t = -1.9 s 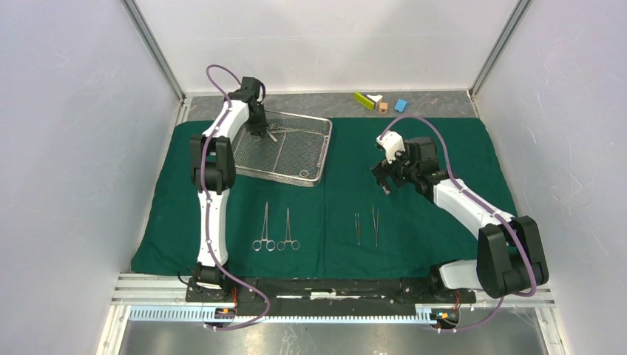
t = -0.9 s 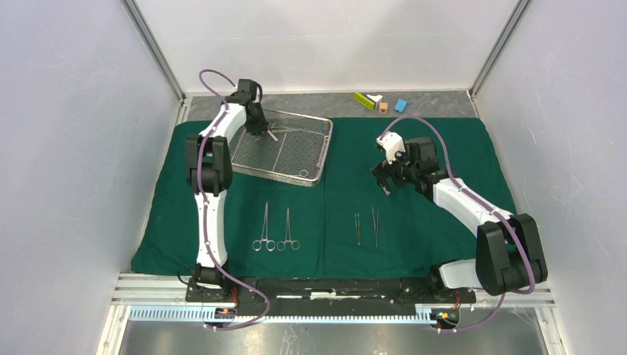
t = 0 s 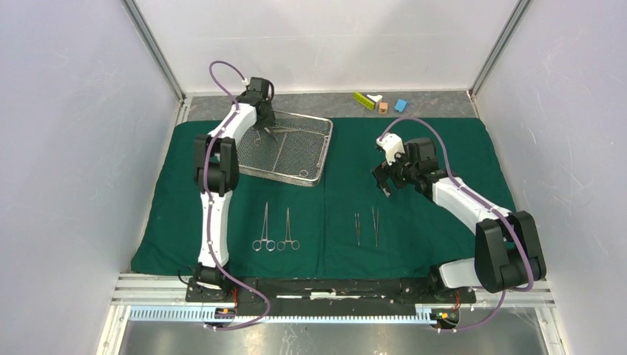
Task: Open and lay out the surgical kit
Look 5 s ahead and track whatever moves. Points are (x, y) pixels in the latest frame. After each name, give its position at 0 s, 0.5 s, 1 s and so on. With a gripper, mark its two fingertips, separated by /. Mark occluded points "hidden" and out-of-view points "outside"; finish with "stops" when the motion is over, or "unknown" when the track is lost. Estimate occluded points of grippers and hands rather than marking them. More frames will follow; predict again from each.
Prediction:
robot's left gripper: (261, 128)/(271, 125) (261, 130)/(266, 128) (264, 129)/(265, 129) (264, 130)/(264, 130) (264, 124)/(264, 124) (276, 126)/(277, 126) (313, 153)/(314, 154) (327, 163)/(328, 163) stops
robot's right gripper: (378, 184)/(396, 168) (377, 185)/(396, 168) (378, 185)/(396, 168) (377, 185)/(396, 168) (377, 185)/(395, 168) (371, 169)/(390, 153) (349, 147)/(366, 133) (340, 154)/(349, 149) (336, 156)/(341, 154) (335, 157)/(338, 156) (334, 160)/(336, 159)

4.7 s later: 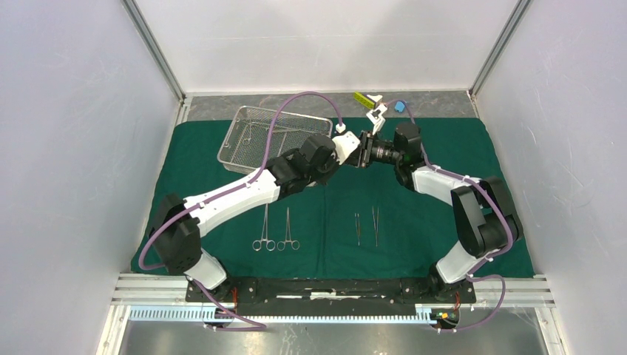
robot's left gripper: (329, 166)/(329, 166) (330, 165)/(330, 165) (319, 168)/(320, 169) (291, 151)/(302, 158) stops
robot's right gripper: (334, 159)/(337, 158) (334, 160)/(335, 159) (342, 167)/(348, 164) (336, 181)/(343, 173) (336, 188)/(343, 180) (338, 187)/(343, 182) (338, 186)/(341, 182) (339, 185)/(340, 184) (344, 183)/(344, 183) (347, 185)/(347, 185) (346, 191)/(348, 188)

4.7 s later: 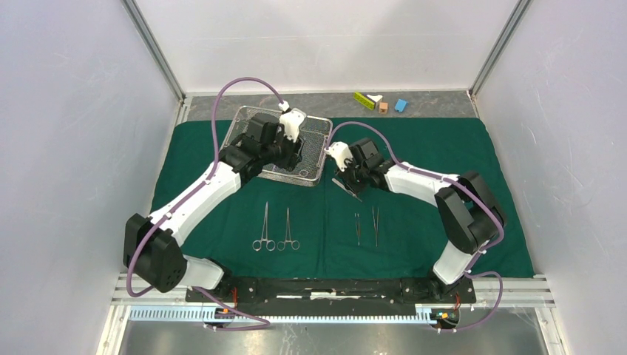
robot's left gripper: (290, 151)/(301, 158) (290, 151)/(301, 158) (290, 151)/(302, 158) (290, 151)/(302, 158) (293, 152)/(304, 160) (294, 154)/(305, 162) (294, 154)/(305, 162) (294, 157)/(305, 166) (294, 158)/(305, 166) (296, 158)/(306, 167) (307, 167)/(314, 179)

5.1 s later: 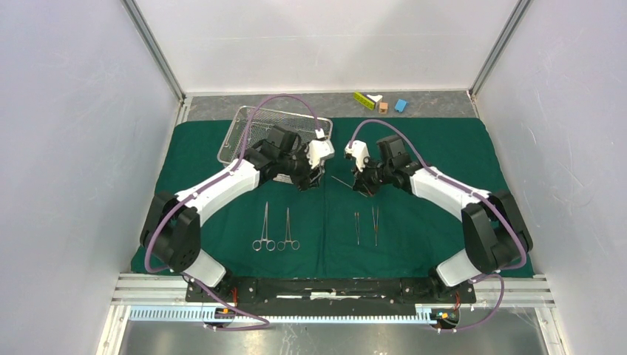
metal scalpel handle: (349, 185) (348, 191) (349, 195) (349, 196) (350, 195) (344, 176) (341, 140) (345, 142) stops
robot's left gripper: (314, 170)/(319, 184) (330, 178)/(330, 196) (335, 188)/(333, 200) (336, 192)/(336, 195) (337, 193)/(337, 193) (332, 176)/(332, 176) (332, 146)/(332, 146) (337, 150)/(337, 150) stops
robot's right gripper: (352, 188)/(352, 188) (351, 196)/(351, 196) (351, 195)/(351, 195) (350, 197)/(350, 197) (351, 195)/(351, 195) (362, 174)/(370, 163) (359, 137)/(370, 133) (352, 138)/(360, 141) (349, 142)/(354, 145) (348, 143)/(352, 146) (347, 143)/(349, 145)

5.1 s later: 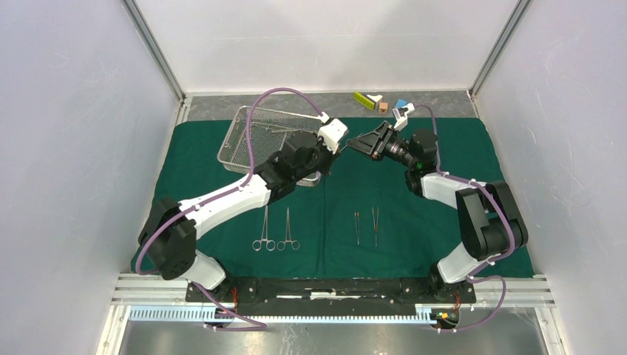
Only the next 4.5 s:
metal scalpel handle: (346, 146) (347, 147) (349, 146) (363, 154) (386, 169) (410, 184) (423, 204) (425, 215) (422, 214) (426, 210)
robot's left gripper: (340, 152)/(340, 152) (341, 154)/(341, 154) (340, 154)/(340, 154) (340, 155)/(341, 155) (334, 145)/(350, 164) (323, 135)/(343, 156) (326, 139)/(346, 159) (329, 138)/(350, 156) (330, 139)/(350, 156) (327, 134)/(348, 150)
robot's right gripper: (347, 143)/(349, 145) (346, 144)/(348, 146) (347, 143)/(347, 144) (347, 143)/(347, 143) (367, 144)/(368, 144) (407, 176)/(409, 176) (420, 198)/(422, 197) (422, 209)/(424, 209) (418, 209)/(420, 209) (421, 204)/(423, 204)

